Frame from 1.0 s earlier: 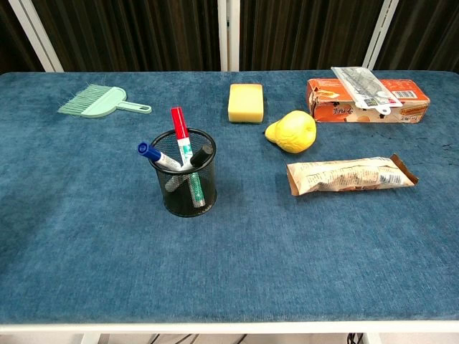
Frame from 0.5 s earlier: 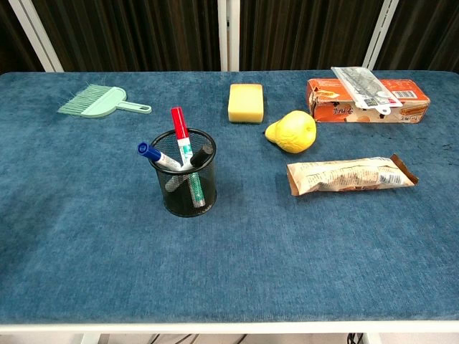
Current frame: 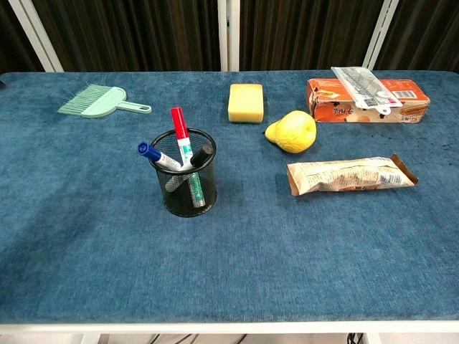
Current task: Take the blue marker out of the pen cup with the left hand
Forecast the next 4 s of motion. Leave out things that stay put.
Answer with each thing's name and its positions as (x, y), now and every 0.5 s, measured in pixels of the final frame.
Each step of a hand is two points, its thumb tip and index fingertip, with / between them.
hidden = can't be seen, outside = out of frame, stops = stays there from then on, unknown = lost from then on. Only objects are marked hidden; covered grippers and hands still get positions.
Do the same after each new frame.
blue-capped marker: (175, 166) (175, 166) (175, 166) (175, 166) (175, 166) (175, 165) (174, 149) (92, 45) (57, 80)
white and black robot hand: outside (54, 170)/(83, 107) (118, 171)/(141, 130) (136, 164)/(152, 137) (145, 161)/(155, 143) (147, 158)/(151, 143) (148, 142)/(150, 125) (55, 40)/(36, 13) (30, 75)/(25, 57)

